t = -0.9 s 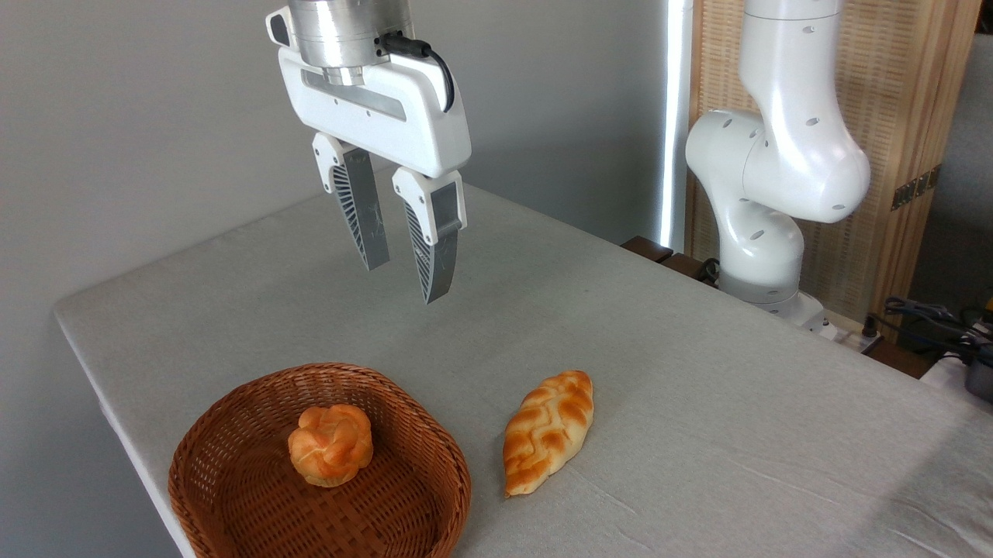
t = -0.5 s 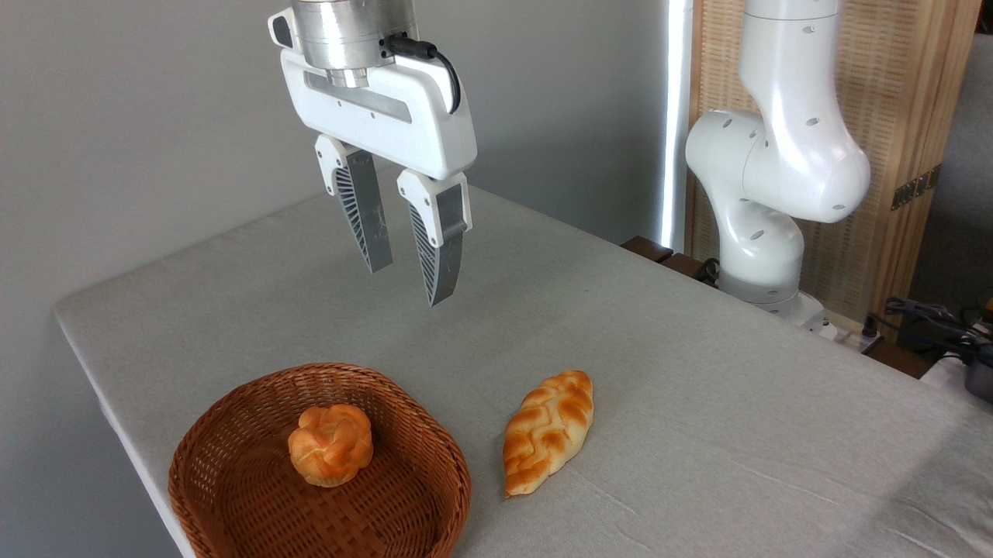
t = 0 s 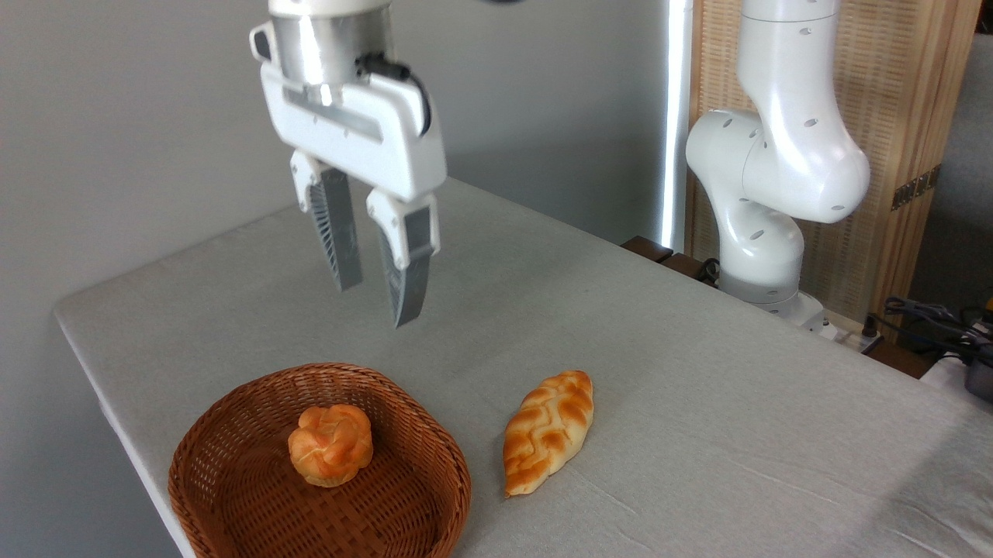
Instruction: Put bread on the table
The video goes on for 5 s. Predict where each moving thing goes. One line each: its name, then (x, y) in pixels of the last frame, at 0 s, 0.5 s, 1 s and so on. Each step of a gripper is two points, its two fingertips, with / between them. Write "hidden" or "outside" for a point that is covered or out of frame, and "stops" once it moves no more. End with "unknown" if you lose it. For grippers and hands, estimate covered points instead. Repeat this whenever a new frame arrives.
round knotted bread roll: (330, 445) (330, 445) (330, 445) (330, 445) (329, 444) (334, 429) (382, 373) (477, 355) (490, 368) (503, 381) (503, 381)
robot gripper: (351, 287)/(407, 322) (316, 354)/(366, 394) (312, 398)/(354, 443) (313, 415)/(350, 462) (316, 417)/(345, 458) (328, 414)/(342, 429) (377, 354)/(392, 369) (468, 335)/(484, 351) (467, 330)/(490, 356) (466, 325)/(496, 361) (420, 288)/(459, 324)

